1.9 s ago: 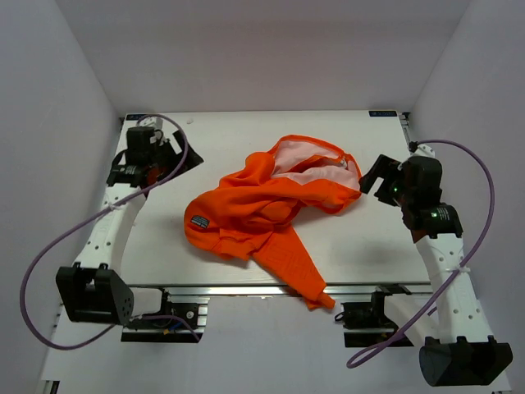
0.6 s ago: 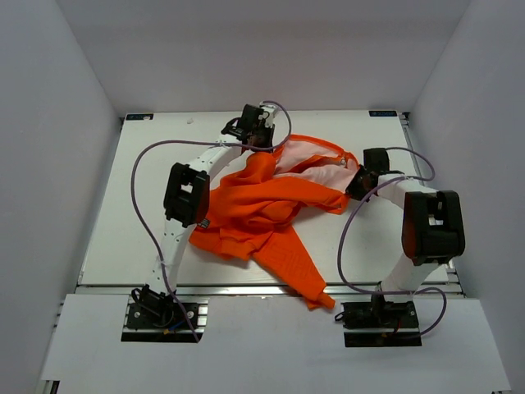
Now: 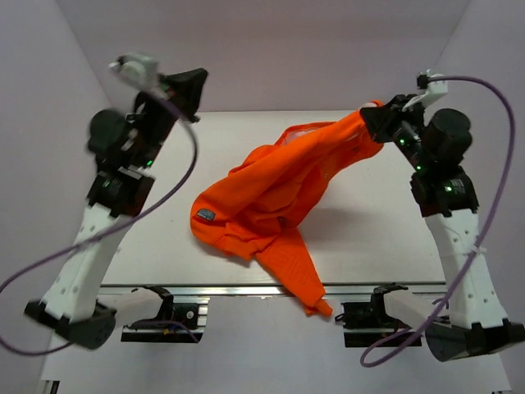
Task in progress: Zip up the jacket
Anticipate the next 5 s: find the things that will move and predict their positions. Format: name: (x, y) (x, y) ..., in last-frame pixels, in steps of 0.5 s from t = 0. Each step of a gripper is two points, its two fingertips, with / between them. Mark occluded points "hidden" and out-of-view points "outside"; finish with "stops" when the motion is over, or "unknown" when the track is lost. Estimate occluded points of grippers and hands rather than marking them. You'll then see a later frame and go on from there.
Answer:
orange jacket with pink lining: (280, 199) (332, 175) (336, 176) (336, 180) (339, 178) (313, 148) (286, 131) (279, 153) (262, 227) (257, 227) (253, 227)
robot's left gripper: (206, 69)/(206, 69) (216, 138)/(240, 143) (274, 212)/(293, 224) (302, 199)/(326, 210) (293, 176)/(293, 176) (190, 60)/(190, 60) (117, 19)/(117, 19) (148, 52)/(148, 52) (147, 165)/(169, 152) (225, 139)/(248, 134) (279, 163)/(299, 164)
robot's right gripper: (365, 107)/(365, 107) (335, 70)/(336, 70) (346, 71)/(346, 71) (376, 77)/(376, 77) (394, 80)/(394, 80) (394, 66)/(394, 67) (463, 41)/(464, 41) (417, 48)/(418, 48) (321, 173)/(343, 178) (301, 187)/(322, 186) (313, 196)/(313, 196)

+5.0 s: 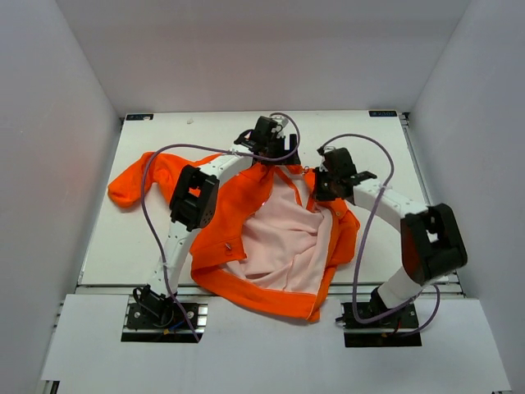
orange jacket with pink lining: (253, 227) (253, 227) (253, 226) (253, 225) (253, 224) (252, 215) (258, 199) (268, 208) (274, 213) (274, 213) (271, 205)
robot's left gripper: (279, 163)/(299, 164) (279, 165)/(299, 164) (278, 162)/(299, 163) (218, 178)/(243, 172) (205, 254)/(228, 244) (196, 243)/(219, 232) (224, 151)/(244, 144) (255, 130)/(273, 125) (205, 167)/(228, 157) (196, 225)/(216, 216) (208, 201)/(208, 201)
robot's right gripper: (313, 197)/(313, 197) (319, 199)/(319, 199) (322, 197)/(322, 197) (325, 173)/(325, 173) (273, 162)/(292, 158) (272, 160)/(283, 158) (307, 200)/(309, 200) (304, 216)/(312, 215) (299, 199)/(323, 198) (302, 219)/(326, 217) (308, 227)/(331, 224)

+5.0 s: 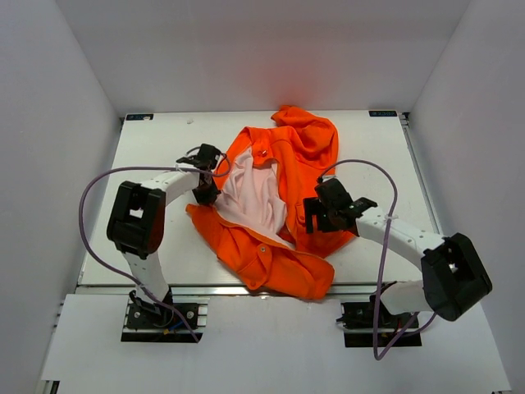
orange jacket with pink lining: (271, 206) (268, 184) (265, 176) (262, 175) (266, 174) (271, 173) (270, 173) (269, 172) (266, 173) (259, 184) (258, 185)
robot's left gripper: (209, 203)/(209, 203) (215, 134)/(215, 134) (211, 137)/(234, 130) (197, 161)/(222, 156) (213, 169)/(213, 169) (265, 158)/(277, 158) (249, 190)/(274, 190) (245, 220)/(268, 220) (233, 227)/(257, 225) (219, 233)/(244, 230) (212, 221)/(237, 216)
robot's right gripper: (308, 227)/(331, 225) (307, 224)/(331, 221) (303, 227)/(326, 223) (299, 230)/(322, 227) (302, 234)/(324, 231) (304, 233)/(326, 230) (301, 235)/(323, 231) (294, 243)/(314, 240) (297, 230)/(319, 230) (287, 242)/(307, 232) (264, 264)/(282, 249)

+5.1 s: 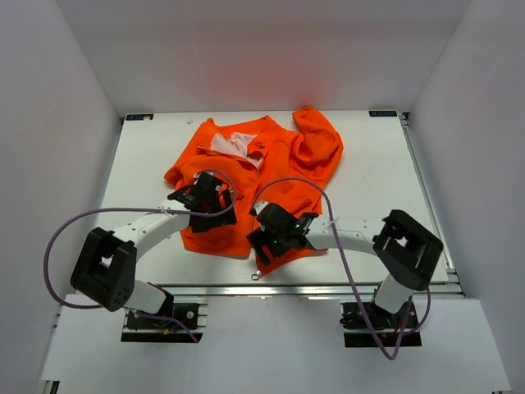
orange jacket with pink lining: (258, 185) (260, 168) stops
robot's left gripper: (208, 228)/(233, 222) (218, 211)/(241, 204) (209, 209)/(232, 202) (203, 220)/(227, 212) (204, 221)/(227, 213) (204, 221)/(228, 213) (203, 223)/(227, 215) (220, 225)/(244, 222) (239, 227)/(260, 228) (246, 227)/(262, 227) (249, 228)/(261, 229)
robot's right gripper: (261, 258)/(280, 244) (267, 223)/(288, 215) (268, 223)/(289, 213) (270, 244)/(287, 234) (266, 245)/(285, 235) (266, 244)/(284, 236) (274, 238)/(275, 237) (277, 224)/(277, 224) (297, 224)/(297, 224) (296, 231)/(296, 231) (296, 230)/(296, 230)

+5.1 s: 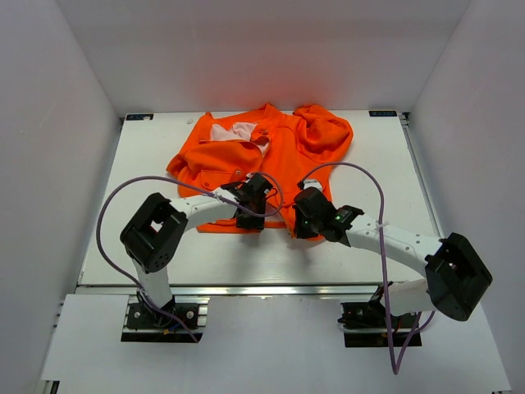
robot's left gripper: (250, 228)/(260, 229) (258, 229)/(258, 229) (259, 215)/(259, 215) (260, 211)/(260, 211) (257, 202)/(257, 202) stops
robot's right gripper: (296, 230)/(296, 230) (296, 230)/(296, 230) (293, 228)/(293, 228) (277, 212)/(277, 212) (275, 207)/(275, 207) (271, 204)/(271, 204) (270, 202)/(270, 202) stops

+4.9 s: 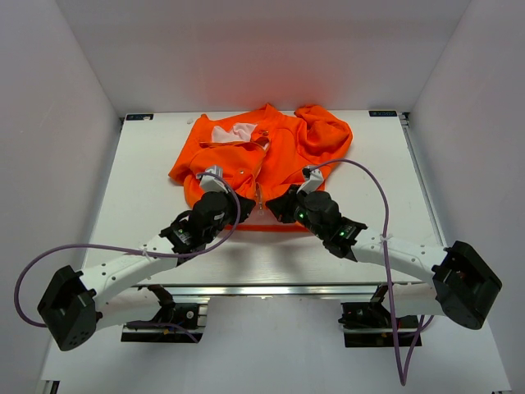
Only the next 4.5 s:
robot's left gripper: (253, 201)/(253, 201) (254, 201)/(254, 201) (255, 202)/(255, 202) (259, 207)/(259, 207) (259, 211)/(259, 211) (260, 207)/(260, 207) (259, 207)/(259, 207) (248, 217)/(248, 217) (247, 226)/(247, 226) (243, 225)/(243, 225)
robot's right gripper: (267, 202)/(267, 202) (267, 202)/(267, 202) (267, 201)/(267, 201) (269, 205)/(269, 205) (265, 203)/(265, 203) (267, 212)/(267, 212) (272, 207)/(272, 207) (279, 243)/(279, 243) (273, 250)/(282, 245) (264, 251)/(275, 242)

